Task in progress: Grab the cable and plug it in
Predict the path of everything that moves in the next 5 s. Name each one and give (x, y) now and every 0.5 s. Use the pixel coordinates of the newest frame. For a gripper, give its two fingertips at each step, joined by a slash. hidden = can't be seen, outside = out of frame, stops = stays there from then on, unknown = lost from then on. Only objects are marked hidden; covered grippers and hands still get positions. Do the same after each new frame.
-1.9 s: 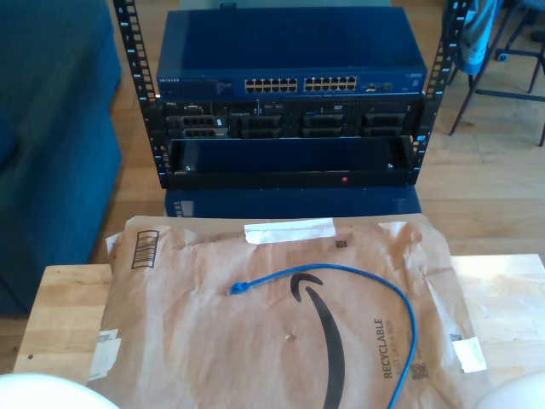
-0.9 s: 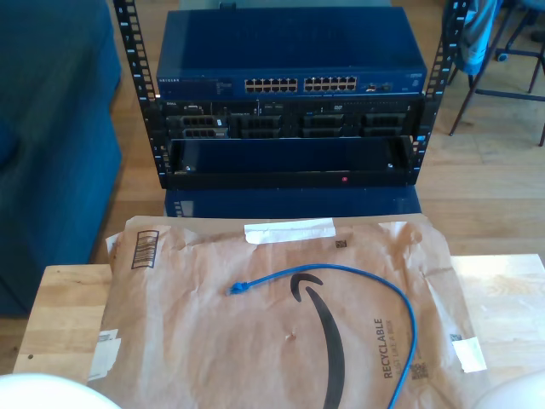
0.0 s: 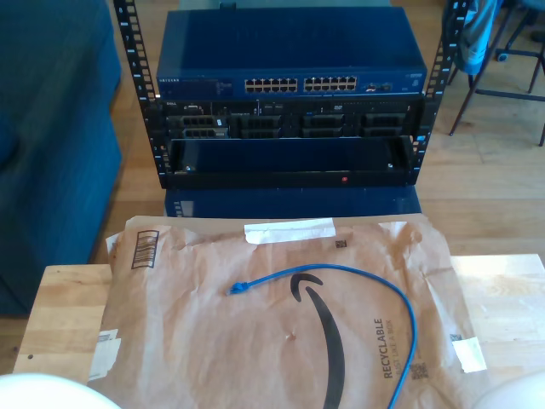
robot's left gripper: outside outside outside outside outside (15, 380)/(42, 330) (46, 360)/(66, 314) (50, 339)/(68, 294) stops
robot's right gripper: outside outside outside outside outside (437, 227)/(460, 267) (287, 206)/(305, 241) (245, 225)/(263, 263) (260, 252)/(271, 292) (251, 263)/(261, 302) (247, 269)/(254, 299)

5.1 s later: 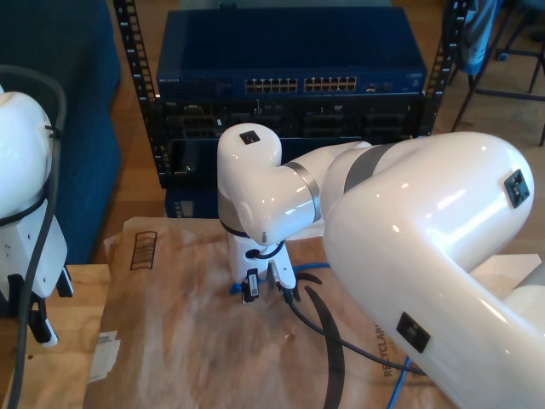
blue ethernet cable: (381, 280) (381, 282) (382, 285) (410, 270) (444, 255) (458, 232) (479, 202) (504, 195) (501, 210) (492, 210) (472, 195)
robot's left gripper: (52, 338)/(67, 294) (52, 336)/(67, 292) (51, 335)/(66, 291) (93, 308)/(102, 265) (177, 241)/(179, 201) (202, 129)/(199, 82) (237, 90)/(237, 35) (282, 61)/(284, 2) (319, 18)/outside (330, 23)/outside (340, 19)/outside
robot's right gripper: (244, 267)/(251, 296) (244, 273)/(250, 294) (247, 288)/(249, 295) (268, 247)/(270, 254) (315, 190)/(316, 198) (340, 103)/(339, 110) (374, 24)/(373, 31) outside/(400, 6) (398, 34)/(398, 43) (390, 34)/(390, 44) (371, 7)/(371, 17)

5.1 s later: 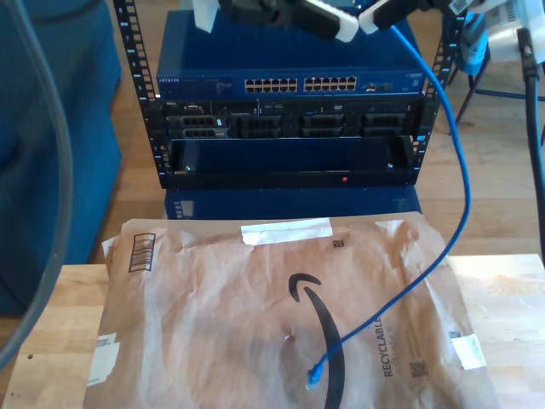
blue ethernet cable: (468, 192) (471, 196) (463, 196) (466, 194) (464, 194) (456, 187) (447, 183) (439, 183) (450, 179) (481, 182) (469, 190)
robot's left gripper: (341, 21)/outside (345, 24)/outside (348, 11)/outside (343, 0)/outside (344, 1)/outside outside (339, 2)/outside outside outside outside outside
robot's right gripper: (370, 8)/(369, 17) (370, 8)/(369, 17) (363, 14)/(363, 23) (364, 12)/(363, 22) (361, 12)/(361, 22) (358, 13)/(358, 25) outside/(402, 25) outside outside outside/(331, 1) outside/(338, 8)

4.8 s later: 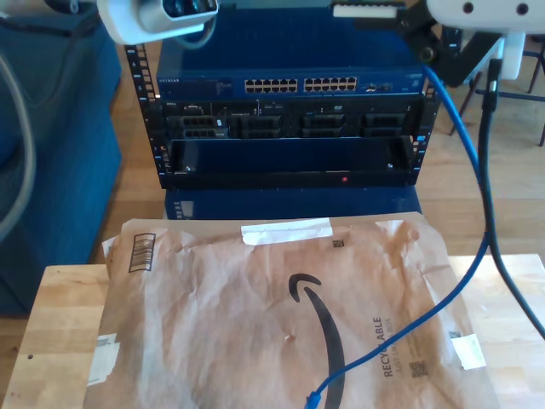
blue ethernet cable: (482, 183) (449, 200) (452, 196) (456, 190) (459, 183) (488, 179) (502, 177) (516, 180) (530, 208) (491, 197) (401, 166)
robot's left gripper: outside outside outside outside outside outside outside outside outside (152, 109)/(155, 108) outside
robot's right gripper: outside/(348, 6) outside/(297, 40) outside/(266, 36) outside/(271, 14) outside outside outside outside outside/(272, 5) (382, 83)/(381, 93) (425, 176)/(424, 184)

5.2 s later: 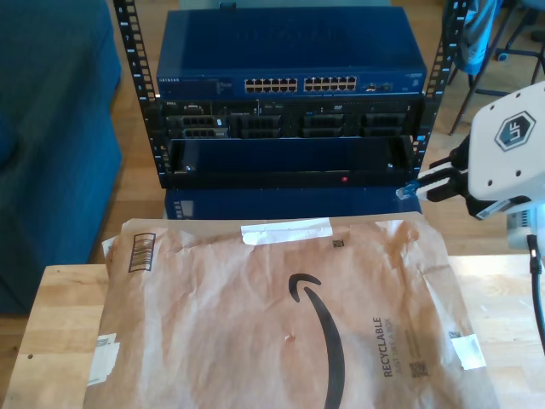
blue ethernet cable: (409, 190) (405, 216) (420, 237) (431, 250) (437, 253) (443, 256) (438, 229) (463, 234) (512, 287) stops
robot's right gripper: (429, 184)/(428, 192) (425, 210)/(425, 217) (436, 233)/(436, 241) (451, 246)/(451, 253) (452, 250)/(451, 257) (462, 251)/(461, 258) (464, 238)/(463, 245) (459, 168)/(457, 174) (461, 170)/(460, 178) (473, 171)/(471, 179) (457, 180)/(456, 187)

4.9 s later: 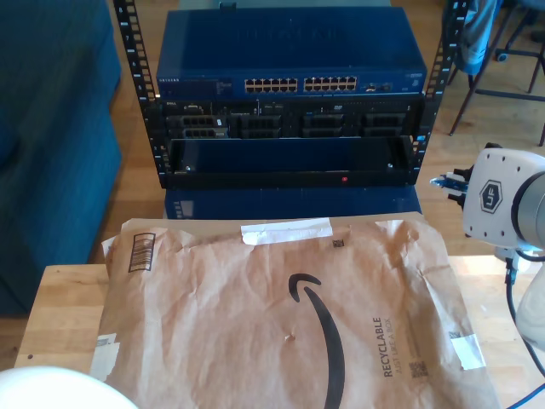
blue ethernet cable: (515, 290) (511, 285) (507, 285) (503, 296) (506, 289) (513, 276) (510, 265) (494, 255) (477, 242) (466, 227) (464, 217)
robot's right gripper: (457, 182)/(456, 189) (438, 173)/(437, 180) (429, 169)/(428, 176) (404, 180)/(404, 187) (413, 177)/(411, 184) (420, 174)/(418, 181) (371, 177)/(370, 183) (384, 159)/(382, 165) (373, 148)/(372, 153) (376, 135)/(375, 140) (373, 118)/(372, 122)

